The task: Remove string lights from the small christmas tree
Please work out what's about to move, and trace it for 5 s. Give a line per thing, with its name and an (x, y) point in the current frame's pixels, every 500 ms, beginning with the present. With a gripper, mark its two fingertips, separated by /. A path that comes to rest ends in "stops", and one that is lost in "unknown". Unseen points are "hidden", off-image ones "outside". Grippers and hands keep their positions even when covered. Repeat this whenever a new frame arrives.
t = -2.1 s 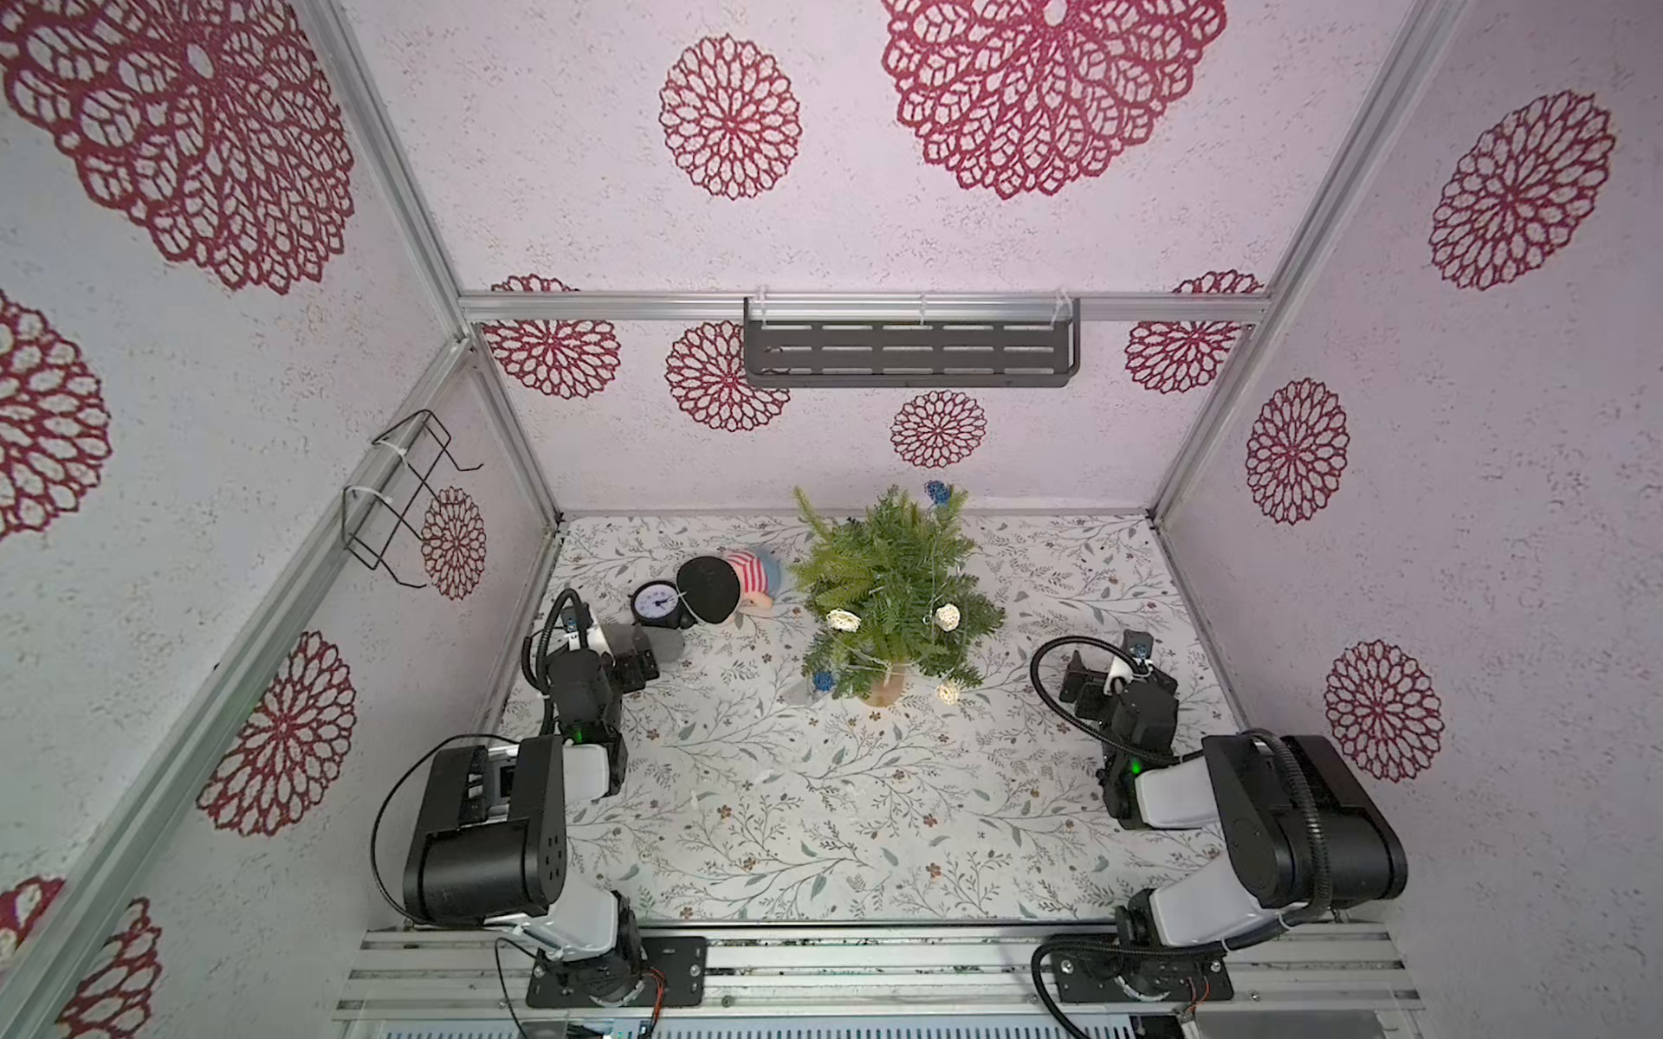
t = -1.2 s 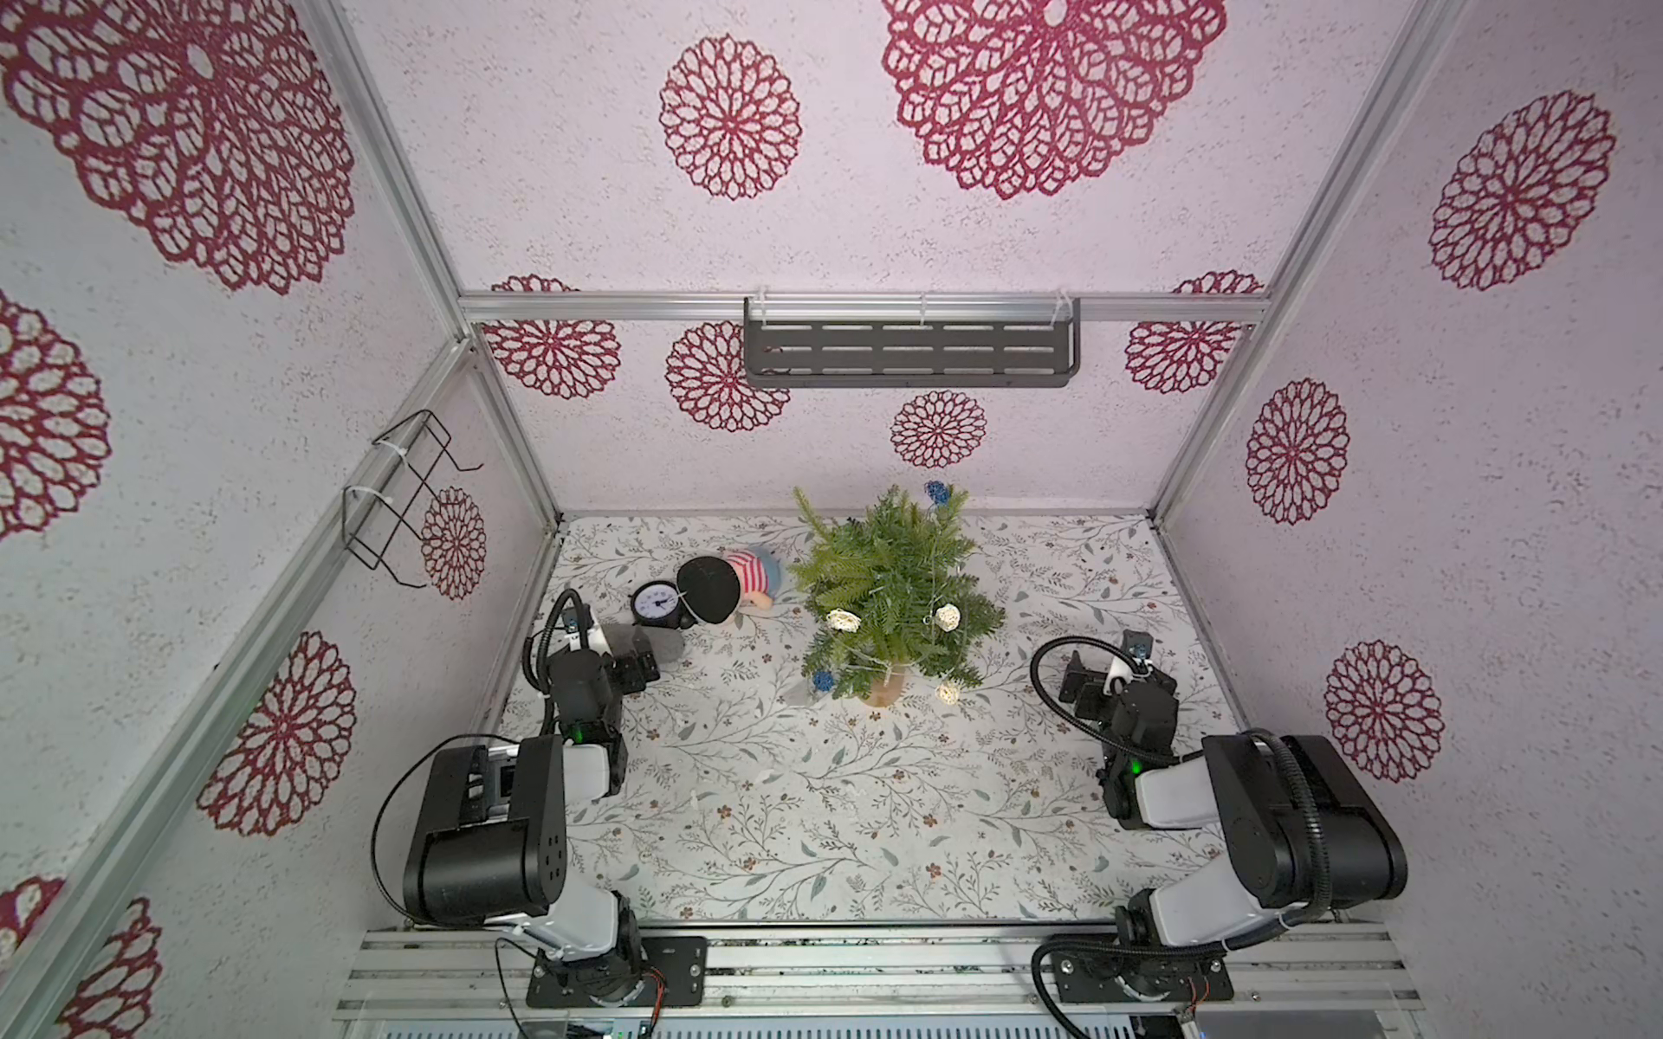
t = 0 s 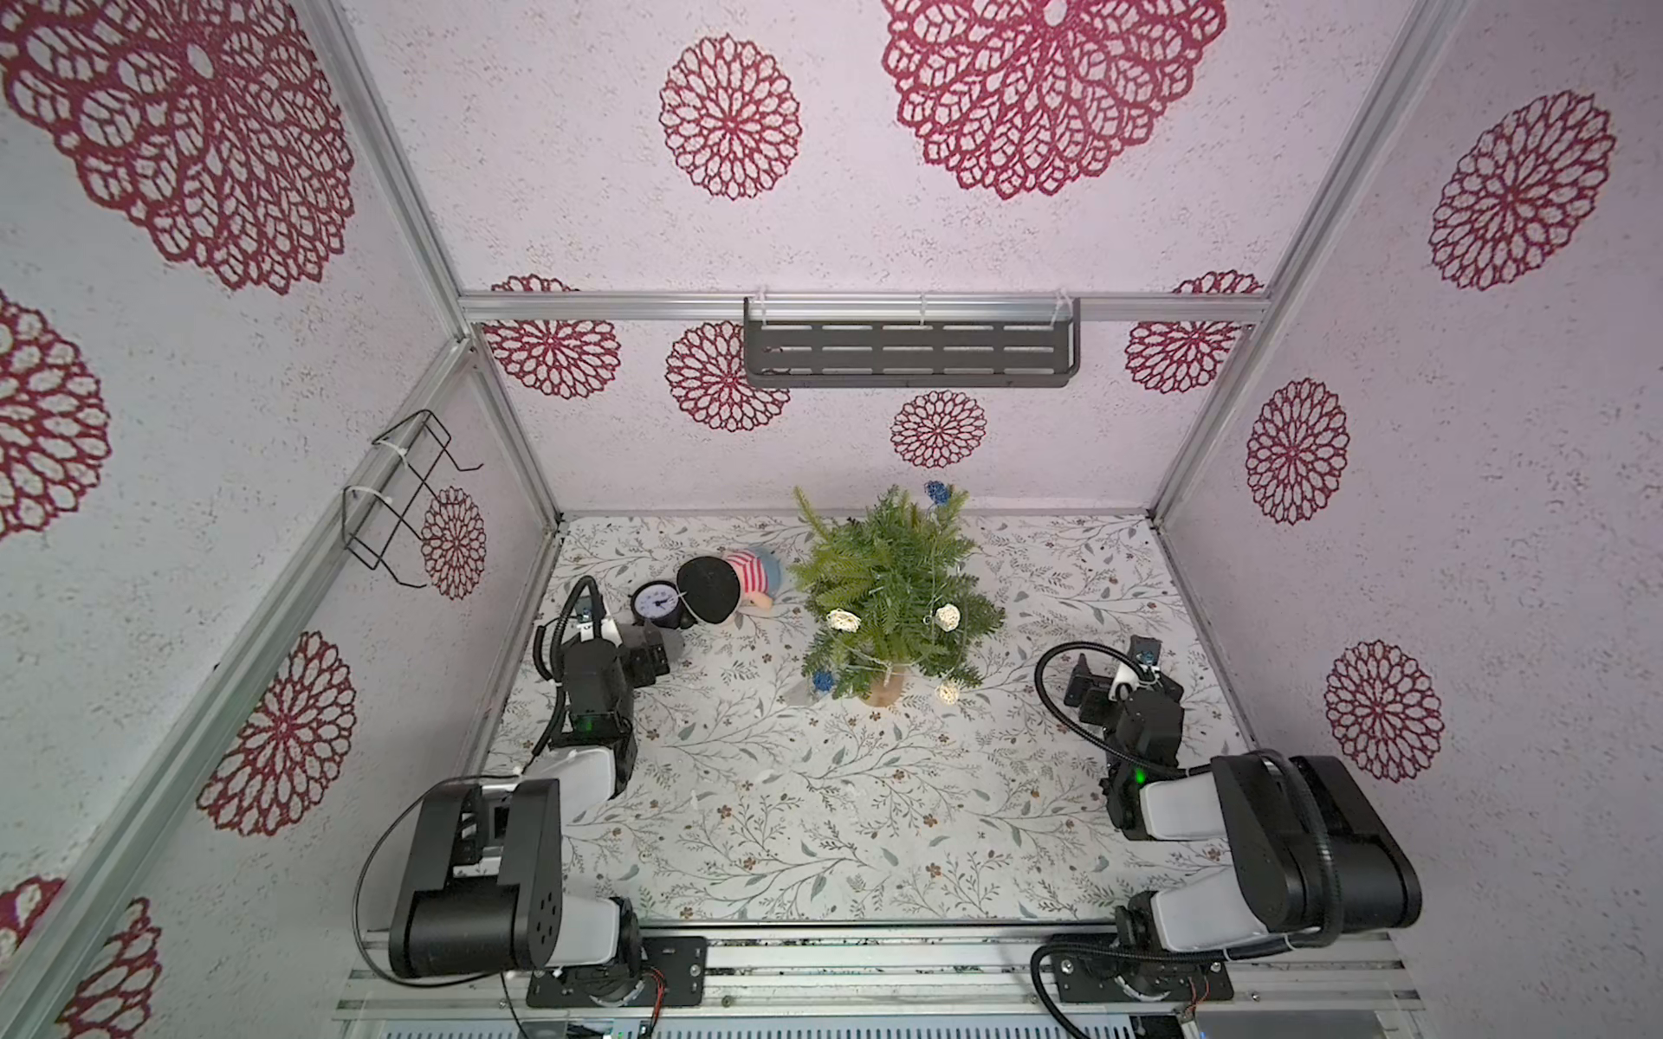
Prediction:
robot's left gripper: (579, 638)/(645, 624) (608, 610)/(669, 594) (722, 562)/(768, 575) (772, 560)/(811, 585) stops
robot's right gripper: (1082, 659)/(1148, 670) (1070, 600)/(1131, 615) (1034, 509)/(1068, 514) (966, 493)/(990, 496) (925, 504)/(945, 507) (915, 509)/(936, 513) (906, 510)/(924, 514) (898, 516)/(909, 519) (912, 507)/(914, 507) (930, 504)/(931, 504) (943, 491)/(944, 492)

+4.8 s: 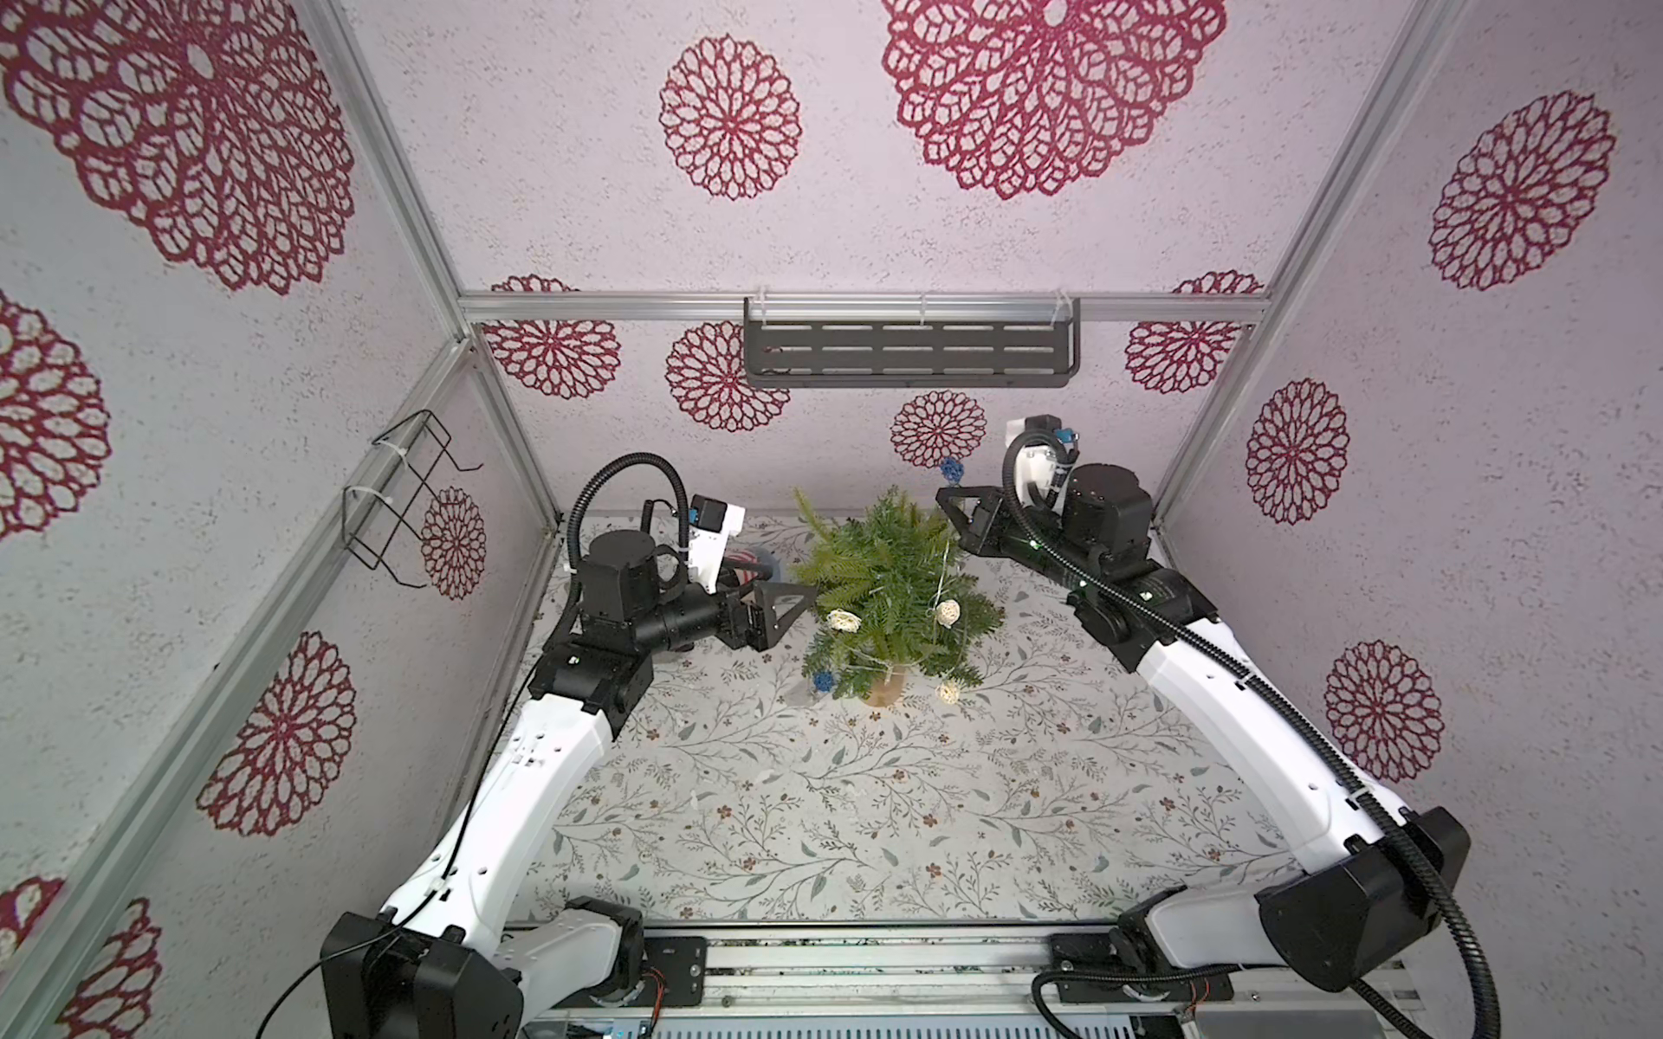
string lights with blue and white balls: (894, 618) (901, 618) (909, 627) (907, 645) (902, 663) (904, 677) (899, 681) (892, 683) (886, 686) stops
robot's left gripper: (772, 571)/(815, 594) (792, 578)/(838, 601) (763, 592)/(818, 602) (767, 636)/(820, 638) (786, 661)/(835, 661) (782, 660)/(831, 660) (792, 666)/(839, 668) (827, 688)/(863, 695) (841, 694)/(871, 703) (864, 685)/(888, 695) (877, 683)/(887, 687)
robot's right gripper: (939, 494)/(941, 494) (955, 489)/(957, 489) (981, 524)/(983, 524) (997, 584)/(998, 584) (983, 669)/(984, 669) (991, 692)/(992, 692) (979, 718)/(980, 717) (949, 736)/(950, 736) (937, 740)/(938, 740) stops

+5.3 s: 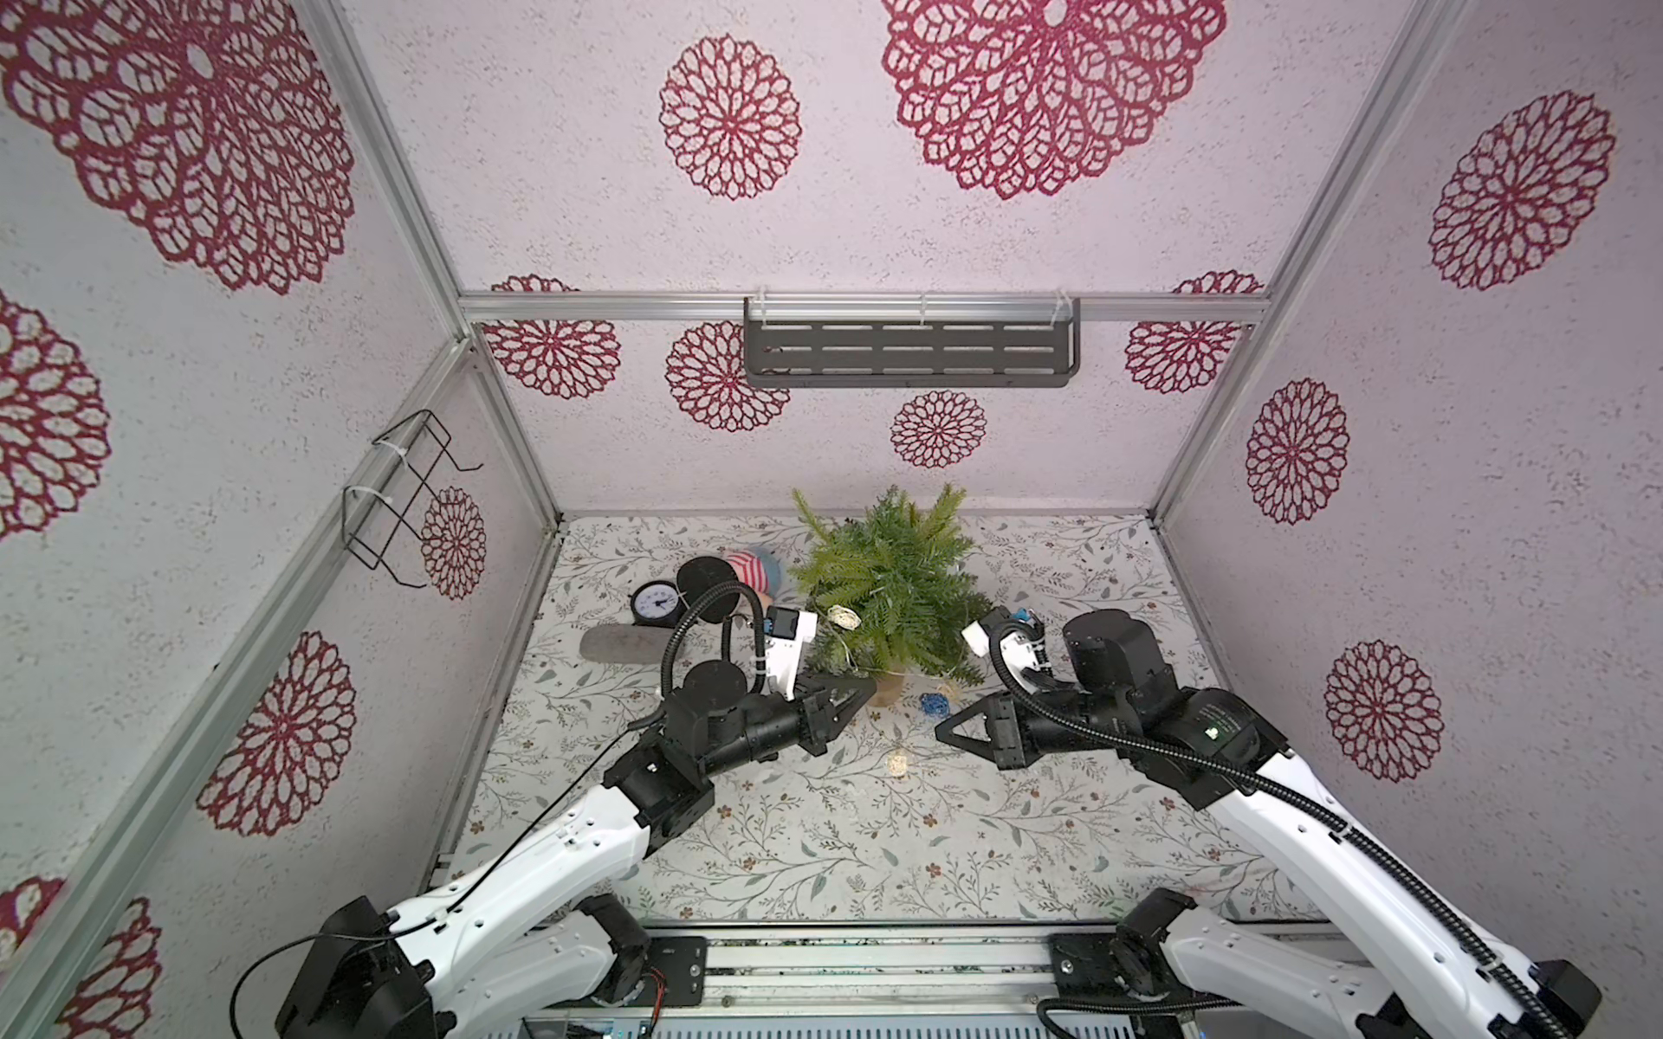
string lights with blue and white balls: (878, 688) (877, 685) (869, 679) (860, 674) (844, 674) (823, 674) (796, 664) (779, 652) stops
robot's left gripper: (872, 685)/(874, 686) (874, 683)/(876, 684) (857, 667)/(860, 668) (833, 634)/(836, 634) (809, 620)/(812, 621) (771, 606)/(775, 606) (731, 576)/(734, 575) (693, 535)/(696, 534) (683, 516)/(686, 515) (697, 523)/(699, 522) (707, 541)/(710, 540)
robot's right gripper: (935, 735)/(936, 735) (933, 728)/(933, 728) (927, 723)/(928, 723) (915, 719)/(916, 718) (867, 730)/(867, 729) (803, 744)/(805, 743) (747, 733)/(748, 732) (705, 693)/(706, 691) (673, 710)/(701, 673) (684, 705)/(724, 655) (709, 700)/(751, 650)

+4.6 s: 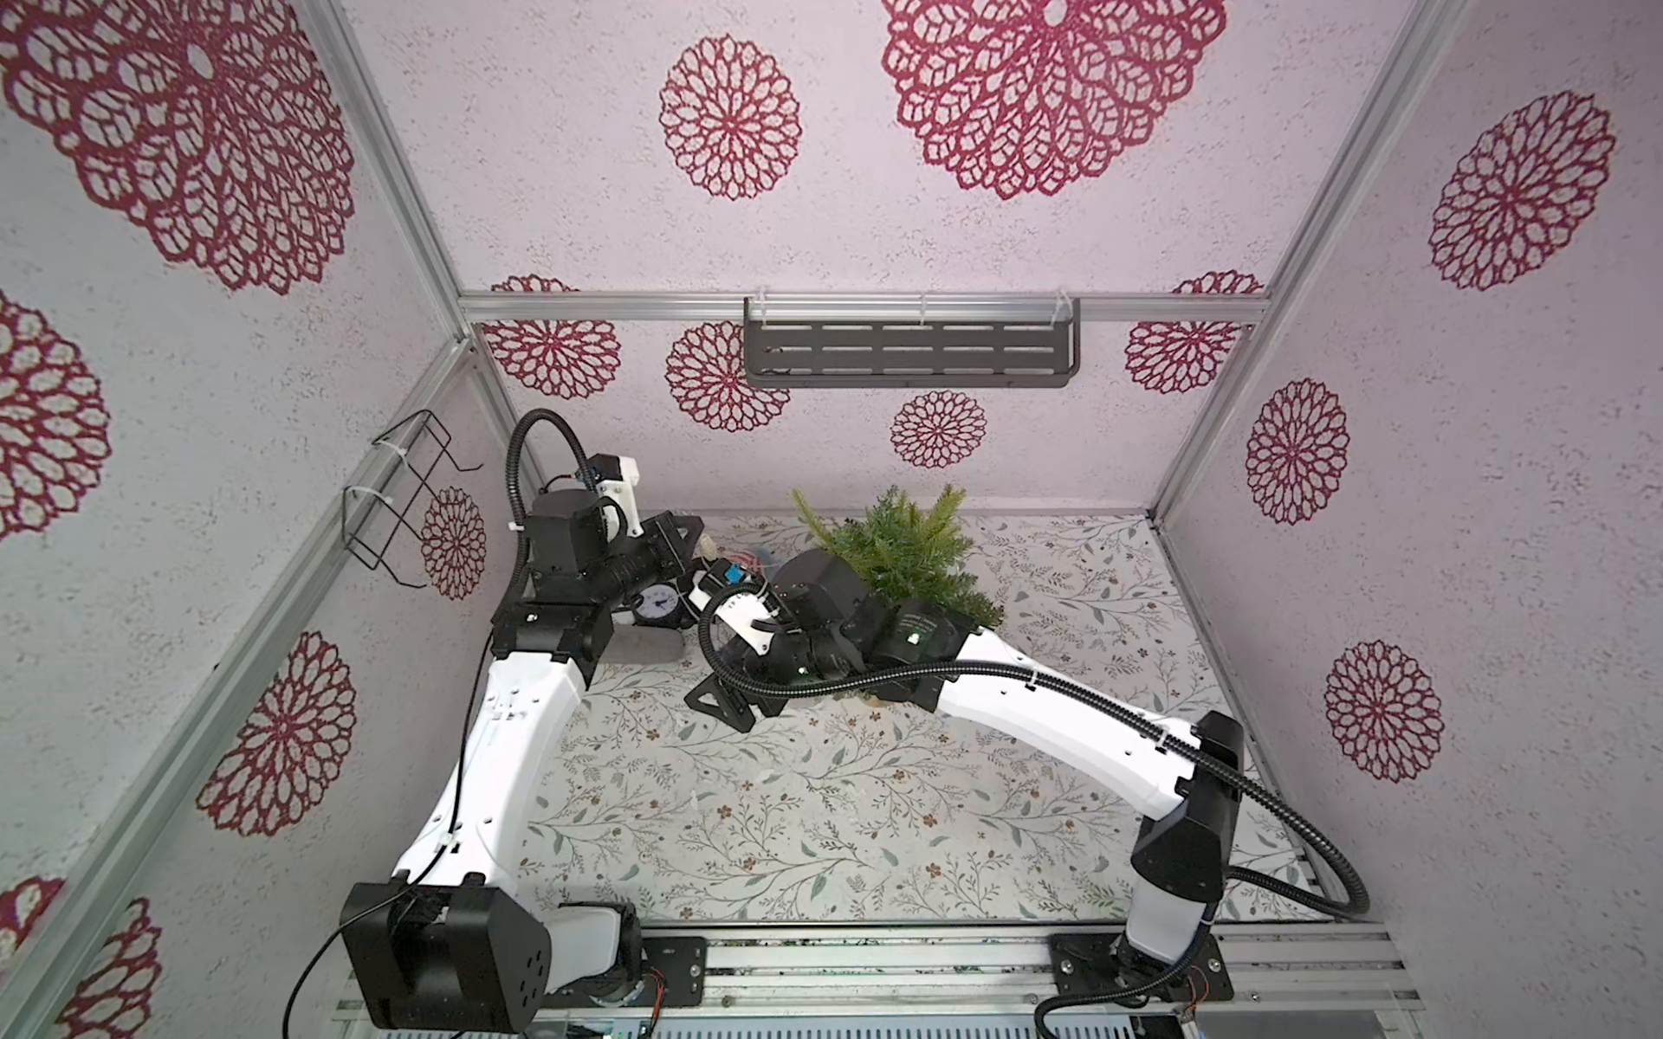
string lights with blue and white balls: (772, 644) (775, 647) (780, 647) (783, 621) (788, 599) (800, 590) stops
robot's left gripper: (699, 524)/(701, 523) (708, 548)/(710, 548) (697, 551)/(700, 551) (679, 486)/(682, 485) (698, 426)/(702, 426) (705, 395)/(708, 395) (738, 396)/(741, 397) stops
robot's right gripper: (689, 702)/(731, 650) (719, 697)/(760, 646) (767, 660)/(815, 610) (801, 615)/(852, 573) (815, 593)/(867, 555) (839, 571)/(893, 538) (844, 565)/(899, 533) (870, 554)/(927, 523) (876, 550)/(934, 519) (882, 545)/(940, 516) (889, 540)/(946, 512)

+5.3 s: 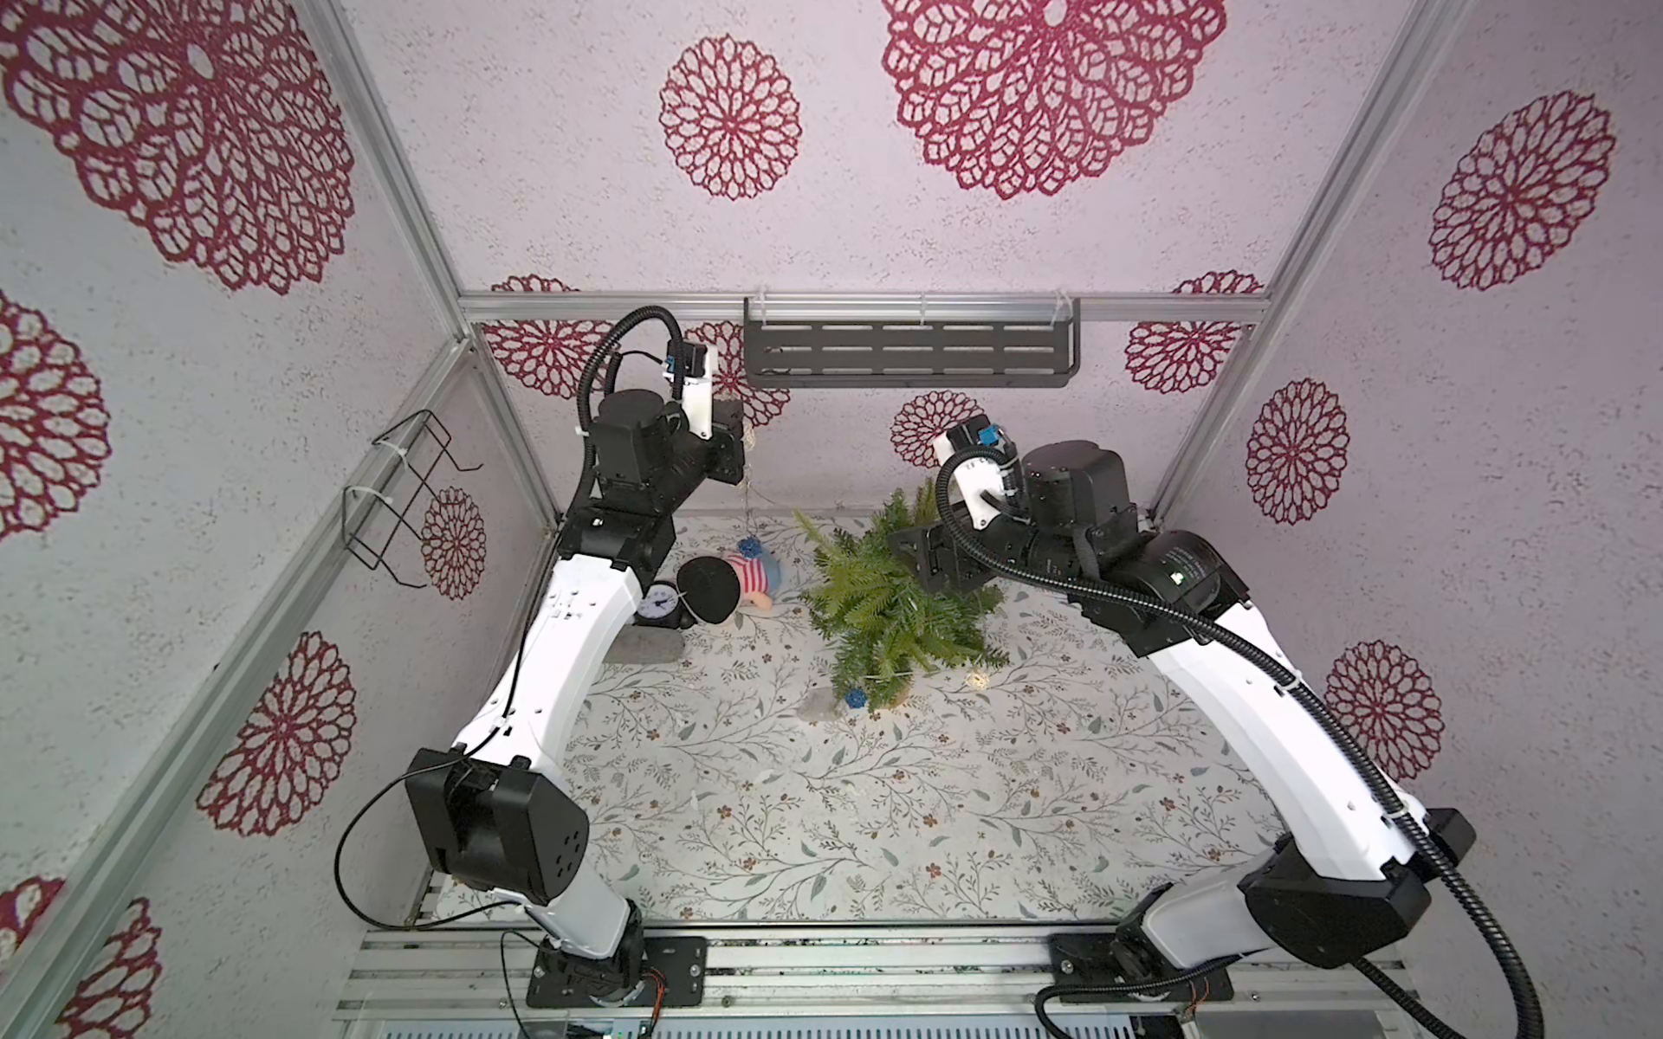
string lights with blue and white balls: (811, 592) (816, 587) (832, 573) (847, 559) (862, 548) (874, 550) (884, 551) (887, 551) (891, 553) (904, 549) (923, 550)
robot's left gripper: (735, 405)/(739, 405) (741, 385)/(744, 386) (767, 336)/(770, 337) (825, 314)/(827, 315) (861, 312)/(864, 313) (889, 320)/(892, 321) (903, 326)/(905, 328) (909, 331)/(912, 332) (891, 340)/(922, 354) (859, 348)/(906, 367) (806, 351)/(872, 376)
robot's right gripper: (891, 541)/(946, 516) (913, 491)/(967, 474) (957, 437)/(1004, 429) (939, 434)/(970, 424) (920, 425)/(937, 416) (902, 410)/(915, 400) (888, 402)/(898, 393) (893, 398)/(893, 397) (909, 399)/(910, 399) (947, 362)/(948, 361) (981, 373)/(982, 372)

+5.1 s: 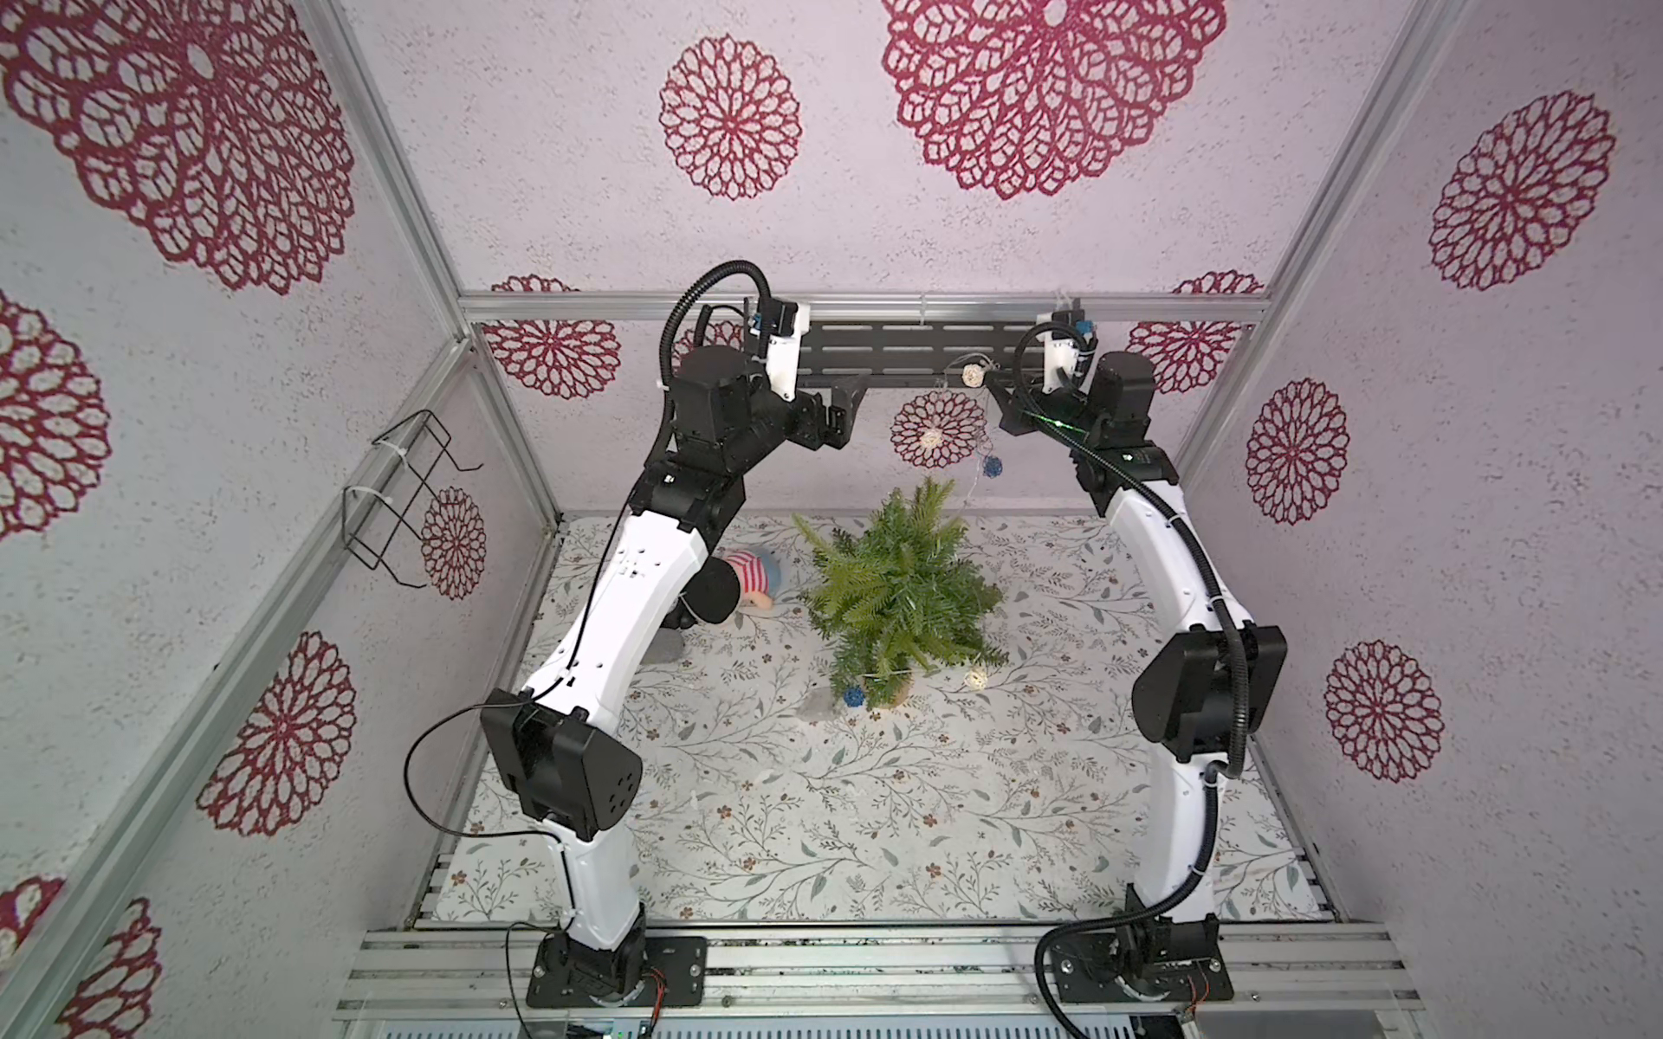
string lights with blue and white balls: (928, 551) (935, 548) (942, 545) (951, 545) (957, 551) (963, 557) (968, 561) (973, 563) (969, 539) (971, 518) (977, 501)
robot's left gripper: (795, 355)/(862, 379) (741, 414)/(813, 433) (721, 525)/(787, 547) (766, 594)/(812, 631) (784, 606)/(825, 645) (787, 608)/(828, 651) (787, 609)/(827, 653) (780, 605)/(823, 644) stops
robot's right gripper: (985, 374)/(987, 374) (1006, 369)/(1008, 368) (1018, 363)/(1020, 363) (1037, 360)/(1038, 360) (1053, 368)/(1055, 368) (1067, 383)/(1069, 383) (1076, 479)/(1078, 479) (1081, 435)/(1082, 436) (1088, 320)/(1090, 321) (1095, 280)/(1097, 280) (1112, 252)/(1113, 252)

